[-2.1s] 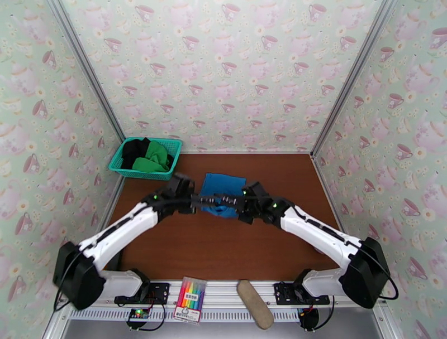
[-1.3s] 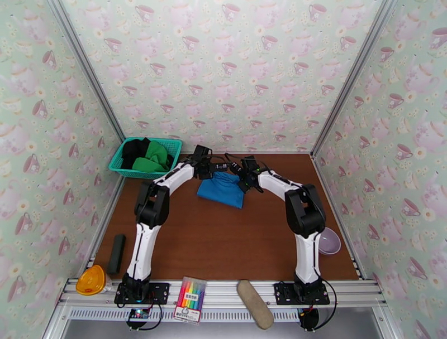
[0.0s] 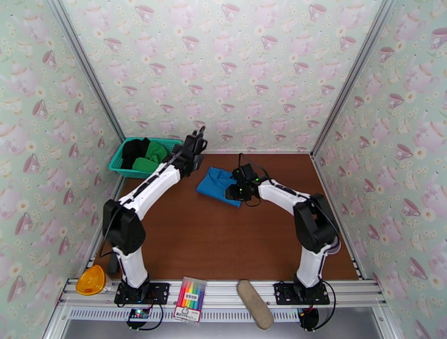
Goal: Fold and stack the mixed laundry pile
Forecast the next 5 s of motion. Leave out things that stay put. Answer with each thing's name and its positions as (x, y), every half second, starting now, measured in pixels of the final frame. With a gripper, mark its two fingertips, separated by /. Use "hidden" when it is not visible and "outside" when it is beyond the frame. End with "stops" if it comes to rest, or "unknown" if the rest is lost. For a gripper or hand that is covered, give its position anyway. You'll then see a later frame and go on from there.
blue shirt: (220, 186) (220, 179) (224, 170) (226, 170) (226, 168) (230, 165) (236, 163) stops
left gripper: (198, 158)/(202, 165) (191, 183)/(193, 193) (198, 188)/(196, 197) (194, 183)/(193, 193) (176, 179)/(176, 191) (172, 182)/(172, 194) (170, 182)/(171, 194) (159, 163)/(161, 175) (150, 147)/(152, 156) (147, 143)/(149, 147) (147, 139)/(148, 140)
right gripper: (227, 198)/(227, 191) (226, 187)/(226, 181) (233, 172)/(233, 167) (233, 170)/(233, 162) (204, 185)/(205, 177) (203, 181)/(203, 174) (208, 178)/(208, 171) (213, 184)/(212, 176) (218, 193)/(216, 184) (221, 201)/(219, 192) (224, 209)/(222, 199)

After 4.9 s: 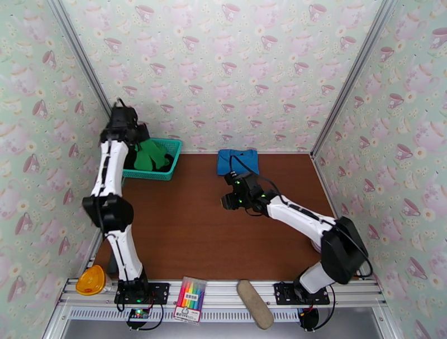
green sleeveless shirt: (149, 155) (167, 165) (186, 175) (184, 180) (182, 185) (180, 190) (184, 190) (208, 206) (221, 215) (222, 215) (229, 213)
left gripper: (145, 139)/(146, 140) (159, 138)/(160, 141) (174, 138)/(175, 141) (176, 146)/(177, 149) (179, 155)/(180, 157) (181, 163)/(182, 165) (181, 163)/(183, 165) (182, 185)/(183, 188) (192, 193)/(193, 195) (207, 186)/(209, 187) (197, 186)/(198, 192)
right gripper: (223, 208)/(221, 199) (224, 215)/(227, 204) (225, 223)/(233, 209) (213, 217)/(225, 203) (202, 211)/(217, 196) (190, 205)/(208, 190) (193, 207)/(199, 200) (225, 199)/(227, 196) (241, 195)/(243, 193) (239, 196)/(241, 194) (244, 194)/(243, 189)

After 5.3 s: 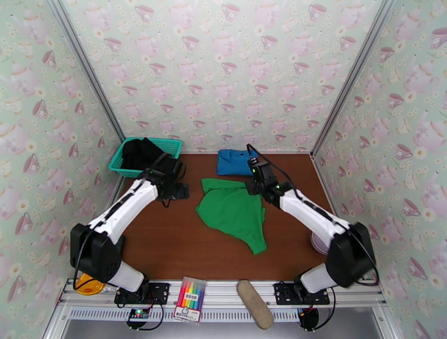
green sleeveless shirt: (233, 211) (233, 211) (233, 211) (236, 211) (239, 210) (242, 209) (242, 209) (242, 209) (240, 211) (224, 213) (224, 213)
left gripper: (188, 187)/(188, 197) (188, 195)/(191, 204) (172, 193)/(175, 202) (183, 196)/(186, 205) (201, 198)/(203, 207) (220, 200)/(222, 209) (229, 210)/(228, 219) (226, 215)/(226, 219) (205, 200)/(206, 202) (190, 206)/(191, 208) (188, 207)/(189, 209)
right gripper: (248, 193)/(246, 184) (217, 227)/(211, 219) (201, 226)/(196, 220) (211, 217)/(210, 214) (222, 206)/(221, 204) (233, 196)/(232, 194) (233, 198)/(232, 196) (233, 199)/(232, 197) (228, 211)/(226, 204) (242, 250)/(244, 241) (238, 256)/(239, 249)

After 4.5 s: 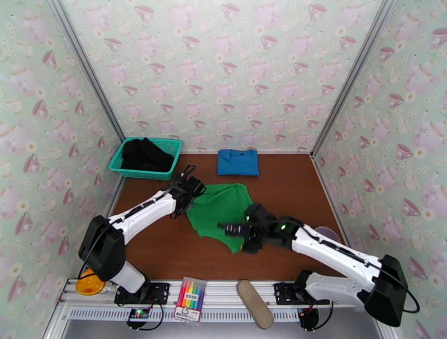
green sleeveless shirt: (224, 213) (224, 213) (224, 209) (222, 204) (216, 186) (229, 160) (225, 182) (221, 204) (222, 206) stops
left gripper: (190, 206)/(191, 208) (188, 207)/(189, 209) (178, 195)/(179, 198) (164, 179)/(165, 182) (177, 156)/(177, 158) (183, 145)/(183, 147) (187, 189)/(187, 191) (195, 231)/(196, 233) (196, 231)/(197, 236) (178, 205)/(178, 214) (183, 203)/(182, 211)
right gripper: (242, 250)/(244, 241) (238, 256)/(239, 249) (258, 222)/(259, 218) (278, 188)/(279, 186) (274, 163)/(276, 161) (275, 154)/(277, 152) (270, 191)/(271, 189) (267, 221)/(268, 219) (268, 217)/(268, 214) (263, 201)/(260, 193) (263, 197)/(262, 193)

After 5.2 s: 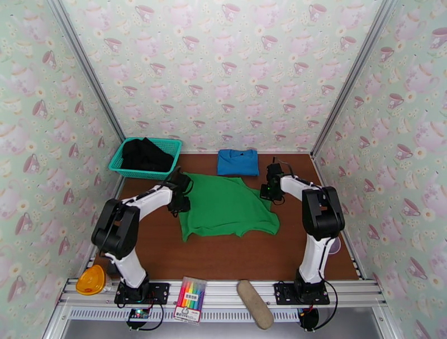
green sleeveless shirt: (222, 207) (230, 207) (232, 207) stops
left gripper: (186, 204)/(186, 212) (189, 213)/(189, 216) (195, 196)/(194, 204) (190, 225)/(186, 233) (184, 242)/(184, 250) (185, 238)/(184, 244) (184, 238)/(184, 240) (184, 237)/(184, 239) (183, 235)/(183, 237) (181, 236)/(181, 238) (184, 222)/(184, 224)
right gripper: (263, 197)/(263, 195) (278, 188)/(279, 186) (273, 188)/(273, 179) (258, 210)/(255, 201) (257, 212)/(254, 203) (255, 219)/(252, 210) (248, 243)/(250, 234) (246, 241)/(247, 234) (244, 235)/(245, 233) (249, 241)/(250, 239) (252, 233)/(253, 231)

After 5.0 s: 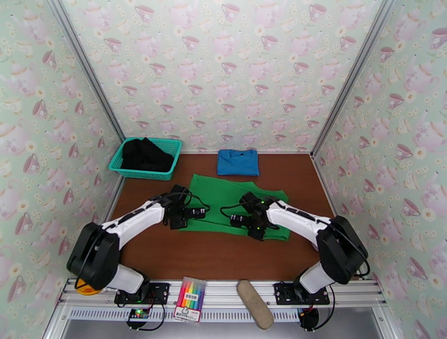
left gripper: (184, 222)/(184, 224) (187, 213)/(187, 216) (188, 195)/(191, 201) (194, 161)/(196, 168) (196, 173)/(200, 176) (196, 176)/(199, 178) (196, 178)/(198, 179) (195, 179)/(198, 179) (195, 179)/(197, 180) (193, 180)/(195, 181) (192, 191)/(194, 192)
right gripper: (252, 233)/(253, 231) (253, 231)/(254, 229) (255, 219)/(251, 212) (250, 195)/(246, 188) (249, 196)/(244, 190) (250, 191)/(246, 186) (252, 186)/(248, 181) (251, 187)/(249, 183) (253, 185)/(251, 184) (255, 189)/(254, 187) (252, 202)/(251, 201)

